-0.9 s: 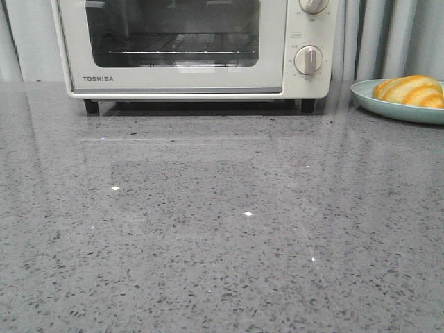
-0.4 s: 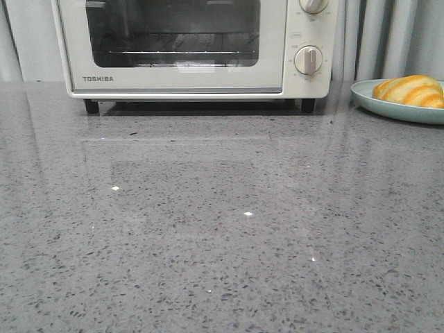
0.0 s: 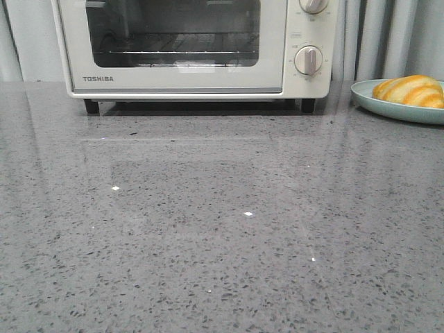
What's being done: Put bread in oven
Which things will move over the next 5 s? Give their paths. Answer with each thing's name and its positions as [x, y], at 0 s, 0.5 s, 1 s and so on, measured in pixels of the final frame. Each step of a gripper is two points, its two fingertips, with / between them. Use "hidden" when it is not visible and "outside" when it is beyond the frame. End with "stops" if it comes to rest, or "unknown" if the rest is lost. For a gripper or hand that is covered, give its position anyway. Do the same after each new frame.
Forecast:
oven door with glass window: [173, 36] [173, 36] [173, 36] [173, 36] [173, 36] [173, 36] [173, 36] [170, 39] [166, 100] [165, 115] [165, 115]

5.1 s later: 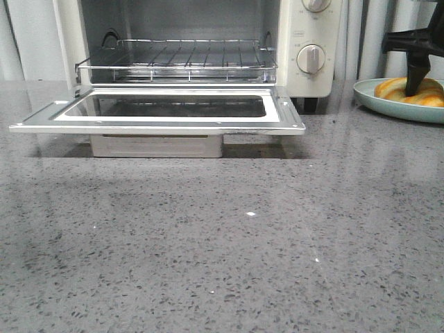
golden croissant bread: [413, 94] [432, 26] hidden [182, 33] [185, 36] [188, 38] [191, 41] stops
right gripper: [410, 96]/[420, 90] [440, 24]/[443, 18] outside [190, 32]/[164, 17] outside outside outside outside outside outside outside

